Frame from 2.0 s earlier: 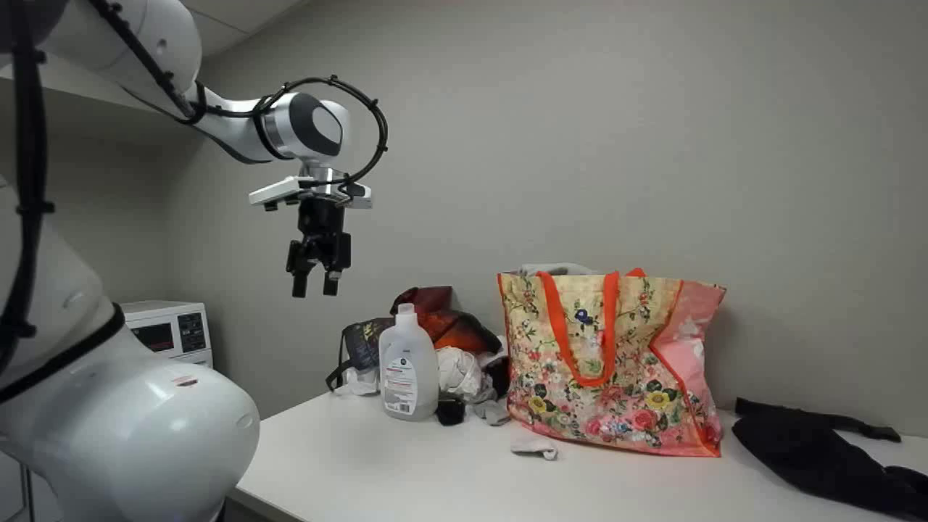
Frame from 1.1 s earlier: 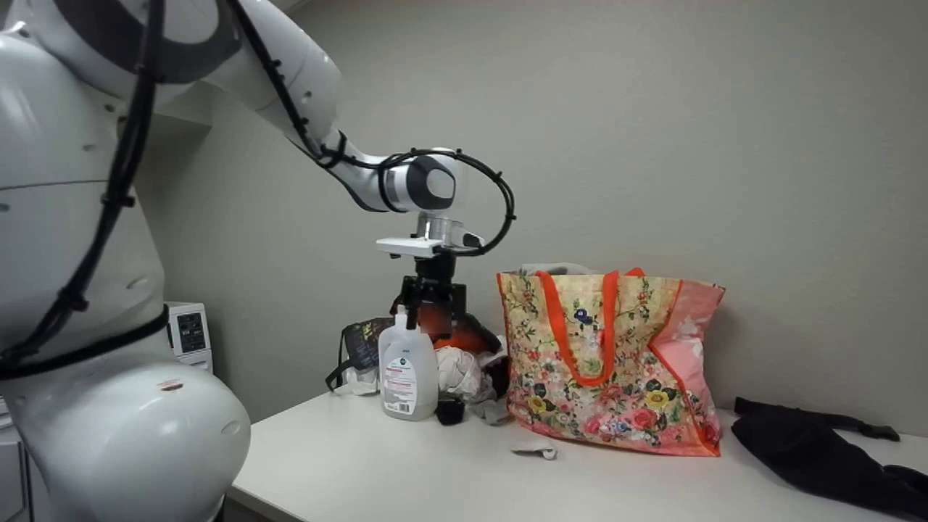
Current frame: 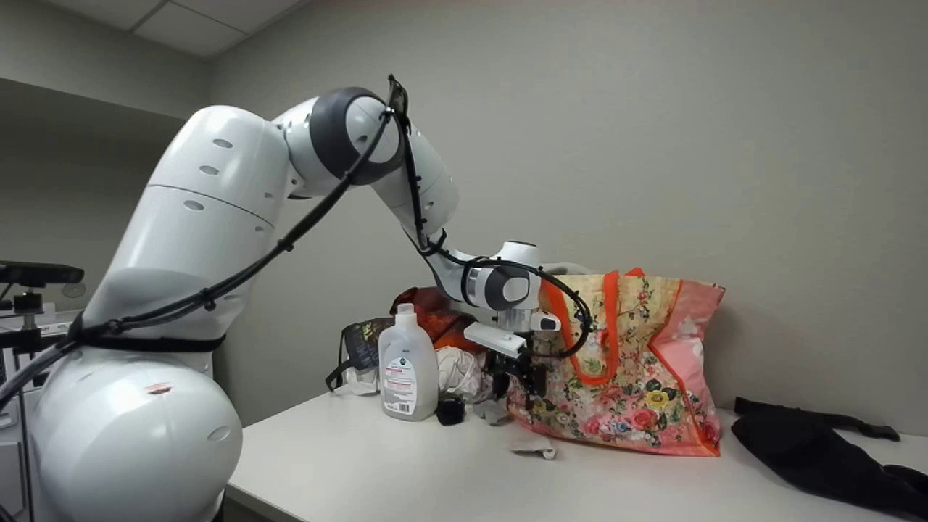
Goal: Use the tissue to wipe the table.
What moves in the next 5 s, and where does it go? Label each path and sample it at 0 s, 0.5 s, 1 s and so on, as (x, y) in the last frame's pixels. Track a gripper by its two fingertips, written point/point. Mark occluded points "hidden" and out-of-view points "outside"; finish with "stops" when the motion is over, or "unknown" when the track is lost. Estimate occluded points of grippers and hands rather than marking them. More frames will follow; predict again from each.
crumpled white tissue: (534, 448) (534, 448) (532, 449) (506, 458) (481, 467) (458, 476) (481, 480) (461, 474) (396, 461) (397, 486) (441, 516)
gripper: (528, 407)/(497, 392) (547, 436)/(515, 420) (542, 450)/(522, 440) (531, 450)/(527, 448) (471, 460)/(468, 458) (460, 481)/(456, 479) (500, 497)/(496, 494) (473, 474)/(470, 471) (400, 461)/(397, 458) (381, 488)/(378, 485) outside

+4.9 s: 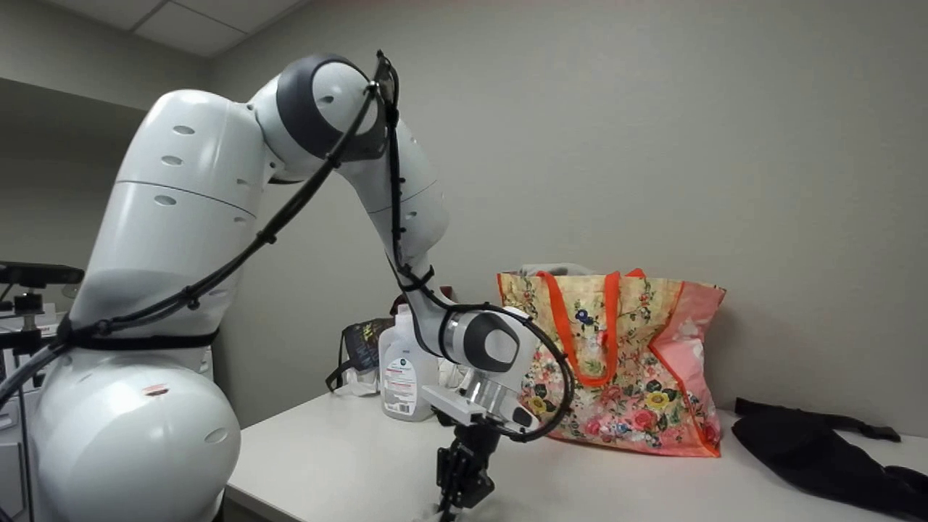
crumpled white tissue: (441, 516) hidden (561, 477) (503, 474) (503, 490) (531, 512) (550, 490) (522, 473) (459, 471) (411, 471) (399, 449)
gripper: outside outside (562, 475)/(560, 472) (501, 470)/(499, 468) (497, 496)/(494, 494) (541, 520)/(538, 517) (571, 498)/(569, 495) (526, 470)/(523, 468) (468, 473)/(465, 471) (404, 474)/(401, 472) (397, 463)/(395, 461)

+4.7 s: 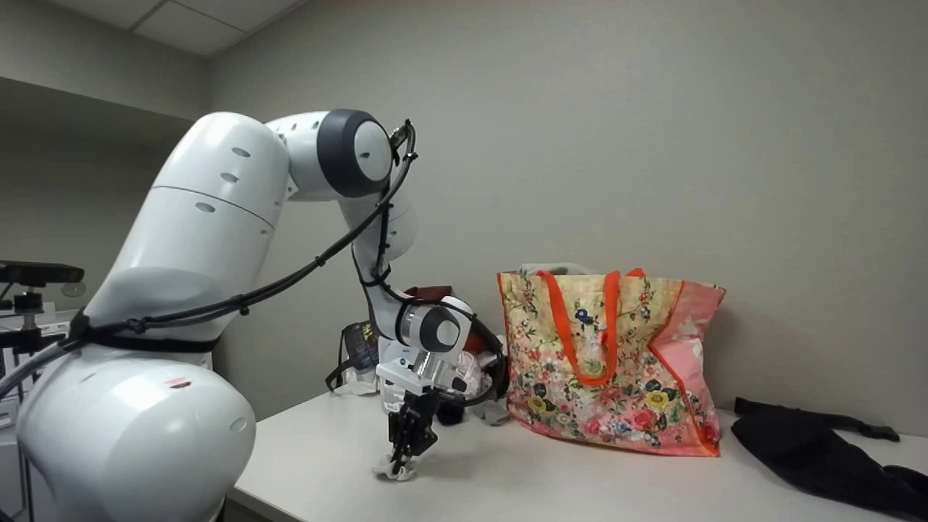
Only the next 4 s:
crumpled white tissue: (394, 470) (403, 430) (414, 393) (440, 380) (453, 388) (450, 392) stops
gripper: (398, 472)/(395, 470) (399, 442)/(396, 440) (415, 390)/(412, 389) (438, 372)/(436, 370) (451, 381)/(448, 380) (460, 385)/(444, 377) (458, 375)/(436, 363) (434, 347)/(411, 337) (429, 303)/(406, 292)

